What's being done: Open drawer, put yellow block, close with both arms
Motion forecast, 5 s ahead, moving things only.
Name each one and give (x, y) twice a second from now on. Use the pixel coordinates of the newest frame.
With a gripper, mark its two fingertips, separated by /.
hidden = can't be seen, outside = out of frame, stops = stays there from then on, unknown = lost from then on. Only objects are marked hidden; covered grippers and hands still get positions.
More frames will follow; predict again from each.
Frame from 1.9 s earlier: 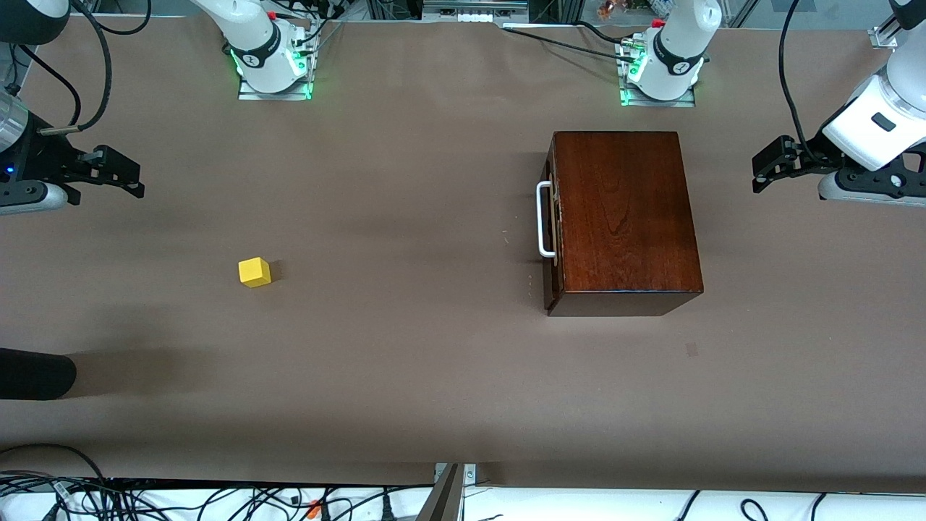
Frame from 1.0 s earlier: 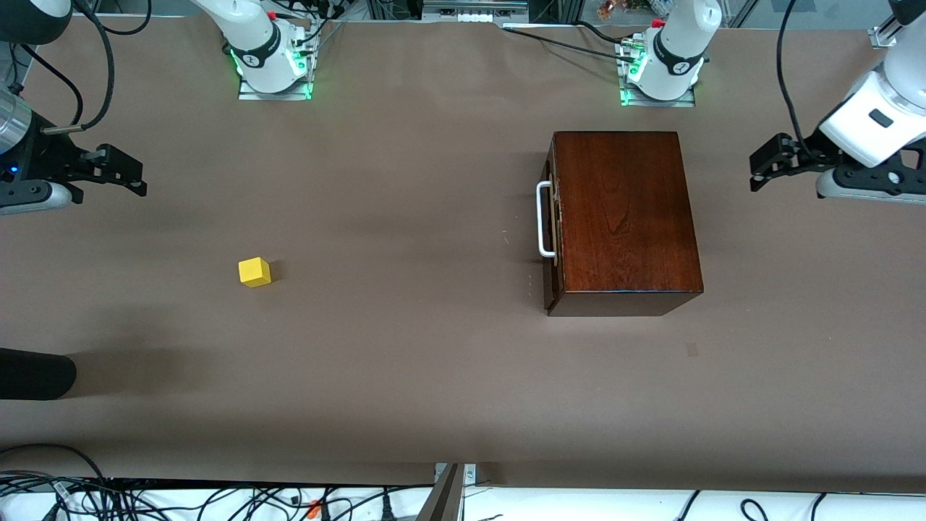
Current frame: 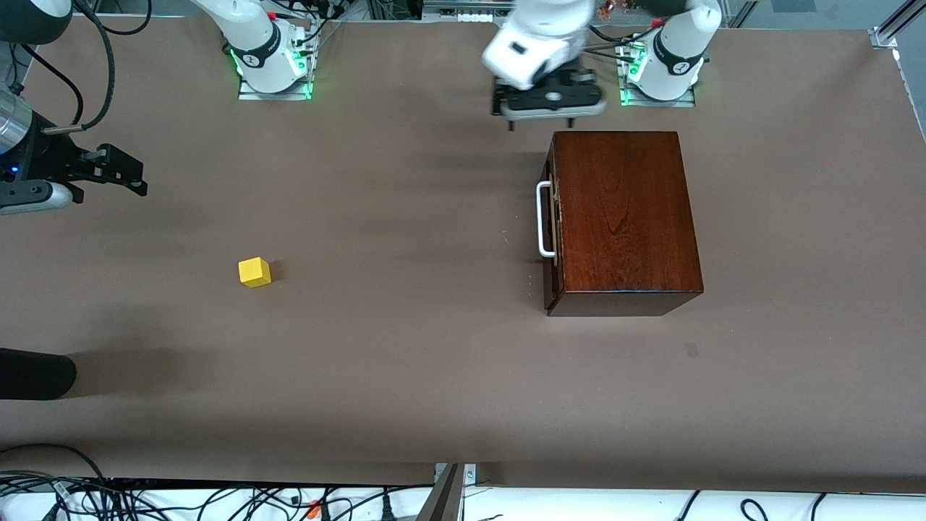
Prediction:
wooden drawer with white handle: (613, 221) (613, 221) (613, 221) (613, 221) (613, 221) (613, 221) (613, 221) (610, 221) (602, 221) (592, 221) (585, 221)
robot's left gripper: (511, 126)/(565, 122) (486, 153)/(533, 147) (493, 191)/(536, 186) (497, 210)/(538, 207) (503, 217)/(542, 215) (505, 222)/(544, 220) (505, 226)/(543, 224) (502, 226)/(541, 223) (492, 223)/(530, 219) (479, 223)/(518, 219) (472, 223)/(511, 219)

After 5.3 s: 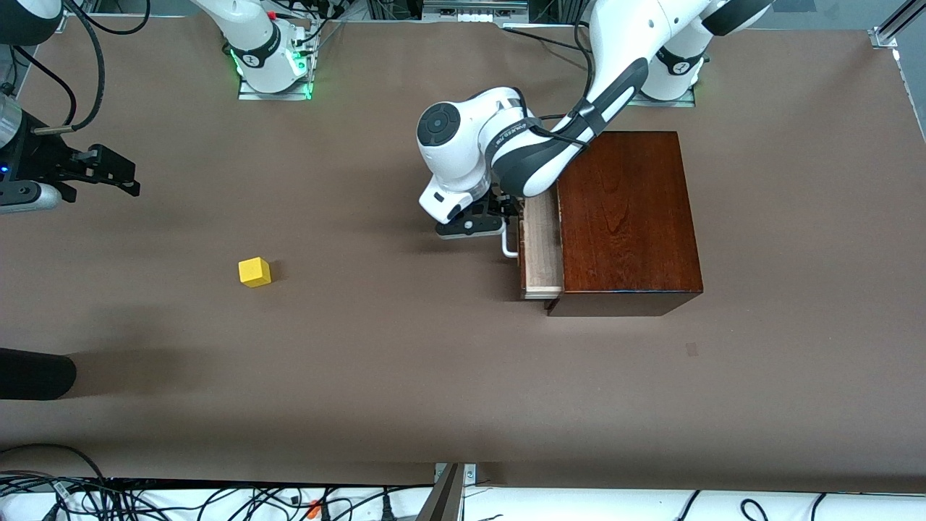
wooden drawer with white handle: (580, 221) (565, 221) (550, 221) (541, 221) stops
robot's left gripper: (466, 223)/(506, 220) (452, 223)/(491, 219) (433, 224)/(473, 220) (429, 226)/(471, 221) (502, 196)/(553, 191) (590, 206)/(642, 198) (648, 245)/(699, 238) (702, 267)/(752, 263) (746, 242)/(801, 243) (729, 204)/(787, 207) (746, 181)/(805, 189)
robot's right gripper: (77, 196)/(135, 191) (77, 196)/(135, 191) (76, 204)/(135, 198) (97, 219)/(152, 213) (125, 236)/(176, 226) (188, 268)/(232, 255) (216, 276)/(257, 265) (234, 277)/(271, 268) (242, 277)/(263, 272) (236, 285)/(259, 278) (261, 273)/(285, 261)

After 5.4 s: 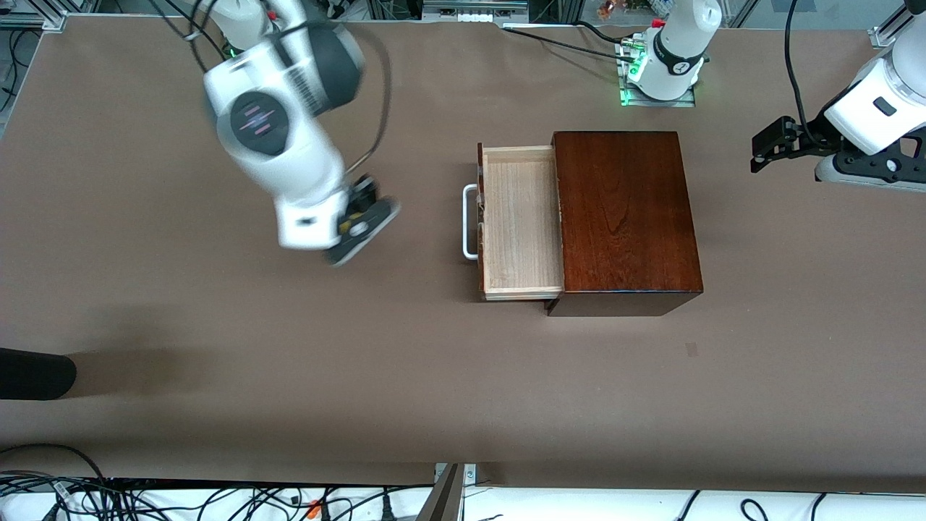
yellow block: hidden hidden (506, 195) (504, 203) (502, 210) (502, 216) stops
robot's left gripper: (755, 167)/(815, 175) (755, 165)/(816, 172) (756, 165)/(816, 172) (756, 165)/(816, 172) (755, 166)/(815, 173) (757, 166)/(817, 173) (757, 166)/(817, 173) (757, 166)/(817, 173) (738, 162)/(799, 173) (615, 127)/(669, 154) (501, 108)/(538, 145)
robot's right gripper: (343, 238)/(365, 219) (455, 190)/(467, 168) (504, 206)/(511, 184) (506, 216)/(507, 195) (503, 221)/(502, 201) (504, 228)/(503, 208) (499, 239)/(499, 203) (434, 248)/(455, 206) (263, 260)/(312, 219) (165, 198)/(223, 177) (132, 185)/(189, 170)

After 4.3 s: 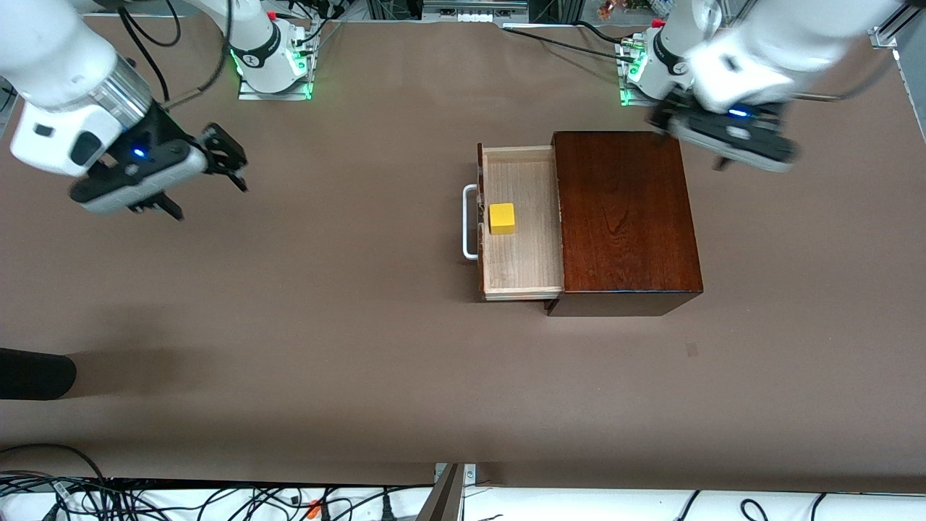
yellow block: (502, 219) (502, 219) (502, 219) (502, 219) (502, 219) (502, 219) (508, 219) (525, 218) (544, 217) hidden hidden
wooden drawer with white handle: (541, 221) (541, 221) (541, 221) (541, 221) (541, 221) (541, 221) (547, 221) (564, 221) (590, 221) (612, 221) (613, 221)
robot's left gripper: (664, 144)/(723, 165) (533, 109)/(577, 143) (459, 122)/(480, 162) (453, 164)/(452, 202) (466, 186)/(464, 223) (470, 197)/(468, 234) (477, 202)/(476, 239) (498, 200)/(499, 239) (522, 199)/(525, 239) (548, 200)/(555, 240) (540, 197)/(550, 235)
robot's right gripper: (184, 216)/(242, 190) (140, 186)/(197, 170) (104, 185)/(162, 174) (87, 185)/(148, 176) stops

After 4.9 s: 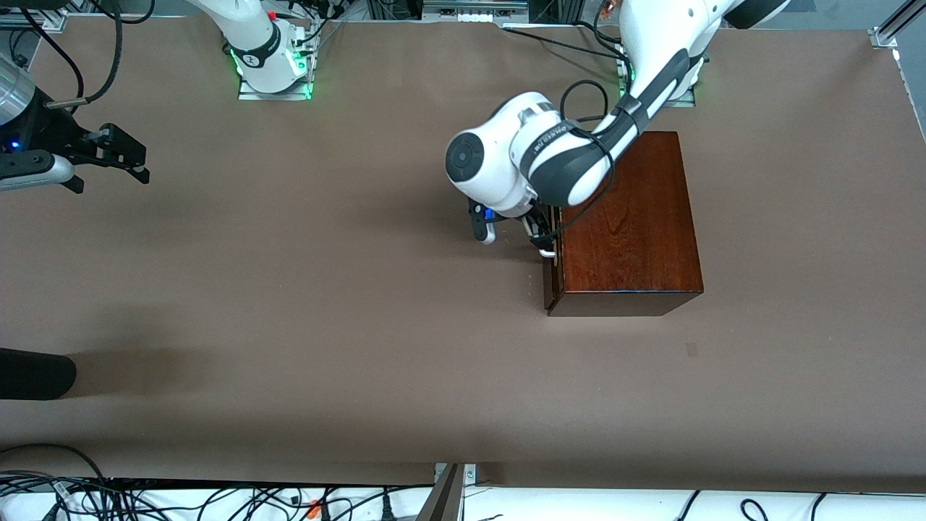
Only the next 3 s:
robot's left gripper: (545, 198)/(553, 238) (491, 178)/(517, 206) (492, 153)/(543, 158) (584, 146)/(646, 145) (709, 152)/(774, 157) (750, 174)/(810, 181) (766, 171)/(826, 177)

